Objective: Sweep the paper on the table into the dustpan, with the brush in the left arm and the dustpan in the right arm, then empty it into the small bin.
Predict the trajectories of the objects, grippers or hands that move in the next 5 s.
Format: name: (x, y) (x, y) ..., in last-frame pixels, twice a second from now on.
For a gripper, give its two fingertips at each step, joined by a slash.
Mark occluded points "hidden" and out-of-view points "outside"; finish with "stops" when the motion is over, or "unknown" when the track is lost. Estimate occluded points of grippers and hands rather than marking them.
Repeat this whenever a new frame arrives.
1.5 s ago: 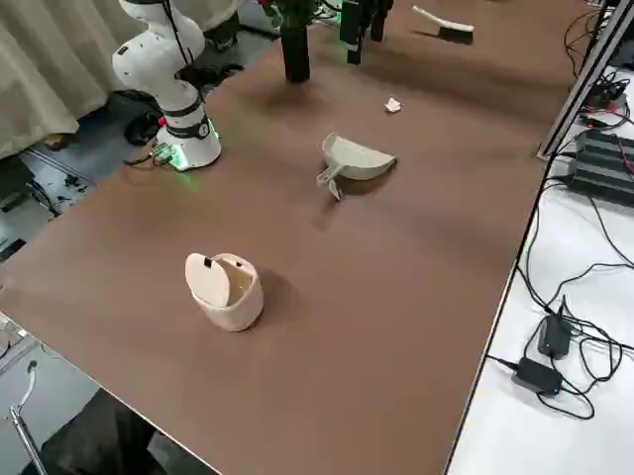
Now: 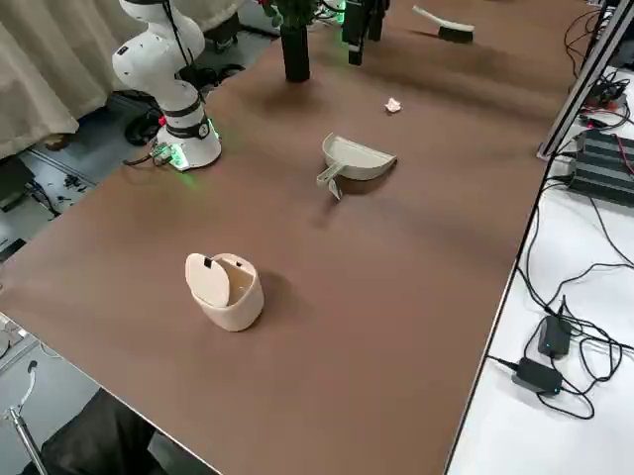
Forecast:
hand brush with black bristles: (449, 28) (449, 28) (449, 28) (449, 28) (449, 28) (451, 26) (453, 25) (459, 23) (462, 26) (456, 36) (452, 43)
robot's left gripper: outside outside (429, 8)/outside (425, 17)/(428, 7) (424, 17)/(427, 9) (424, 17)/(427, 10) (426, 15)/(428, 12) (436, 13)/(437, 9) (441, 17)/(443, 14) (431, 30)/(434, 26) (421, 34)/(424, 30)
robot's right gripper: (355, 62)/(373, 39) (355, 57)/(371, 35) (359, 58)/(372, 36) (361, 60)/(373, 38) (364, 73)/(366, 48) (372, 91)/(360, 63) (378, 108)/(356, 80) (371, 135)/(348, 108) (364, 147)/(338, 125) (358, 158)/(331, 140) (350, 168)/(324, 152)

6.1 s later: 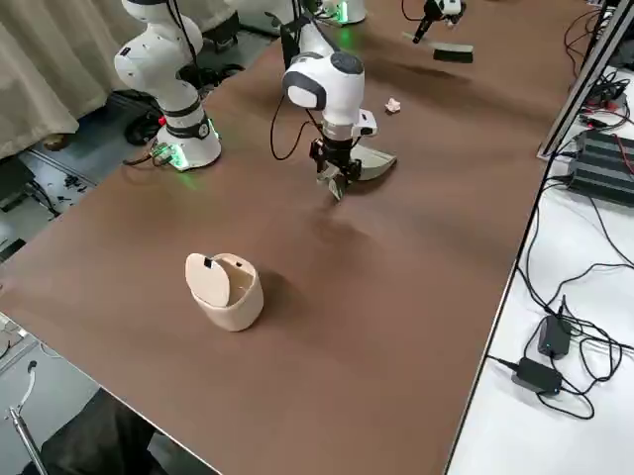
grey-green dustpan: (355, 162) (358, 163) (362, 164) (364, 160) (367, 154) (370, 145) (373, 137) (376, 131) stops
hand brush with black bristles: (445, 49) (445, 49) (446, 49) (443, 50) (436, 54) (425, 62) (414, 70) (405, 78) (400, 84) (397, 87) (395, 89)
robot's left gripper: (417, 39)/(419, 35) (417, 39)/(419, 35) (417, 39)/(419, 35) (416, 39)/(419, 35) (407, 42)/(410, 39) (389, 54)/(393, 51) (384, 56)/(388, 53) (379, 61)/(383, 58) (371, 67)/(374, 64) (372, 66)/(376, 62) (368, 70)/(372, 66)
robot's right gripper: (346, 185)/(321, 172) (341, 186)/(324, 177) (338, 185)/(328, 179) (339, 182)/(331, 177) (345, 172)/(336, 167) (350, 160)/(341, 155) (353, 150)/(344, 146) (353, 146)/(345, 142) stops

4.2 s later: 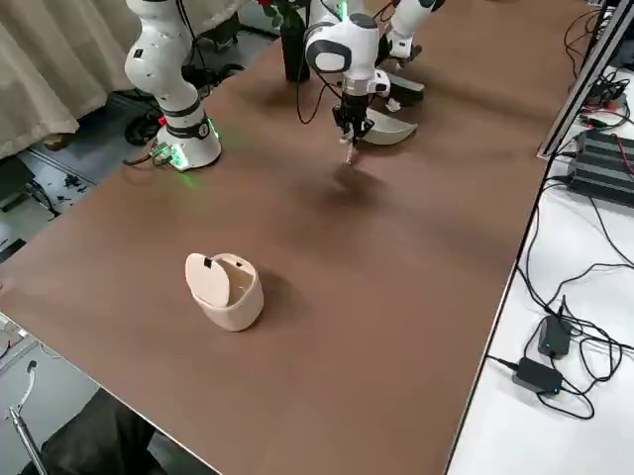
hand brush with black bristles: (398, 86) (396, 88) (394, 90) (391, 92) (387, 94) (385, 95) (385, 95) (385, 98) (384, 100) (386, 96) (388, 92)
robot's left gripper: (372, 67)/(376, 64) (368, 67)/(372, 64) (368, 70)/(372, 67) (363, 75)/(367, 71) (360, 76)/(364, 72) (353, 80)/(356, 77) (357, 77)/(360, 73) (354, 79)/(357, 75) (354, 83)/(357, 79) (346, 84)/(349, 80) (347, 82)/(351, 78)

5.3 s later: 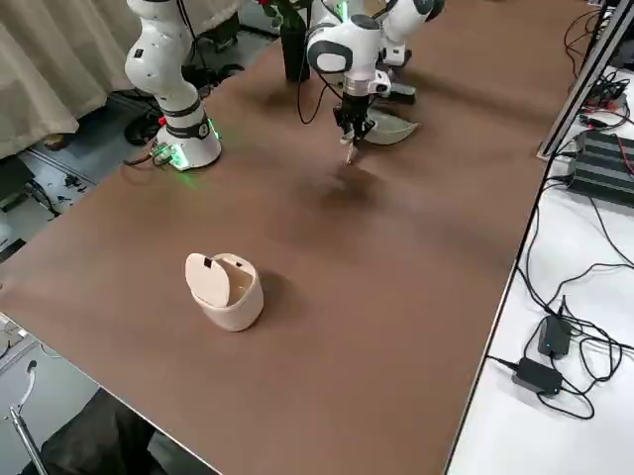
crumpled white paper: hidden hidden hidden hidden (379, 150) (369, 152) (361, 156) (352, 162) (344, 168) (329, 181) (309, 200)
grey-green dustpan: (378, 129) (377, 130) (378, 136) (381, 142) (381, 148) (372, 150) (363, 155) (354, 162) (345, 168) (329, 182) (307, 200)
hand brush with black bristles: (389, 89) (421, 59) (440, 39) (456, 21) (469, 7) (471, 6) (469, 9) (464, 15) (460, 21) (457, 25) (456, 26)
robot's left gripper: (357, 73)/(361, 69) (389, 44)/(392, 39) (424, 16)/(426, 12) outside outside outside outside (436, 7)/(438, 4) (435, 8)/(438, 5) (434, 10)/(436, 7) (432, 12)/(435, 9)
robot's right gripper: (355, 144)/(347, 139) (353, 143)/(346, 138) (352, 149)/(345, 143) (347, 150)/(341, 143) (341, 151)/(337, 144) (326, 147)/(324, 139) (305, 148)/(304, 139) (290, 151)/(291, 142) (286, 142)/(291, 134) (277, 139)/(284, 131) (253, 152)/(264, 145)

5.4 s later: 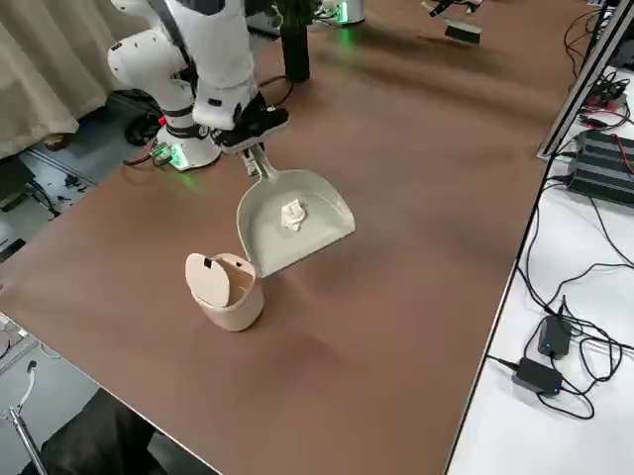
crumpled white paper: (293, 215) (286, 216) (279, 218) (269, 223) (255, 235) (242, 247) (234, 251) (227, 253) (224, 256) (234, 257) hidden
grey-green dustpan: (290, 215) (283, 215) (275, 216) (267, 215) (259, 215) (251, 214) (245, 215) (239, 217) (237, 218) (247, 214) (265, 198)
robot's left gripper: (432, 12)/(435, 9) (432, 12)/(435, 9) (432, 12)/(434, 9) (432, 12)/(434, 9) (431, 13)/(434, 10) (429, 15)/(431, 13) (429, 16)/(432, 12) (429, 16)/(433, 12) (441, 4)/outside outside outside
robot's right gripper: (248, 154)/(261, 148) (241, 156)/(255, 150) (246, 154)/(258, 149) (233, 149)/(246, 145) (222, 148)/(235, 144) (226, 146)/(239, 141) (222, 146)/(234, 142) (221, 147)/(233, 142) (217, 153)/(228, 150) (224, 150)/(236, 146) (224, 134)/(236, 129)

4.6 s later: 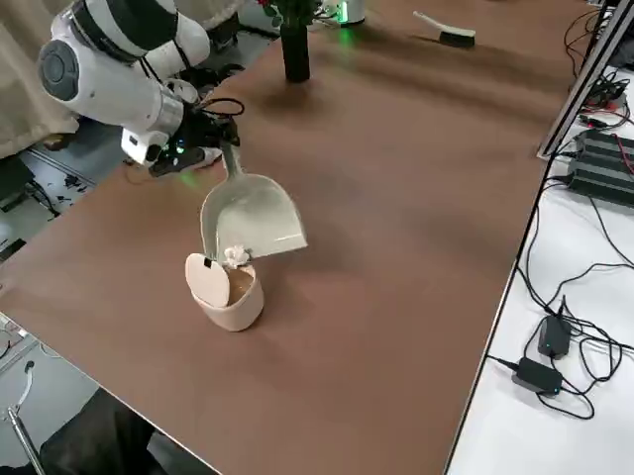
grey-green dustpan: (250, 213) (269, 194) (288, 175) (318, 156) (355, 137) (391, 118) (388, 119) (385, 121) (382, 123) (375, 142) (367, 162)
robot's right gripper: (226, 146)/(238, 142) (223, 133)/(235, 128) (235, 110)/(249, 103) (287, 93)/(299, 86) (323, 82)/(331, 75) (337, 93)/(339, 85) (346, 111)/(341, 103) (361, 123)/(352, 116) (365, 134)/(354, 130) (352, 163)/(341, 159) (340, 188)/(329, 184)

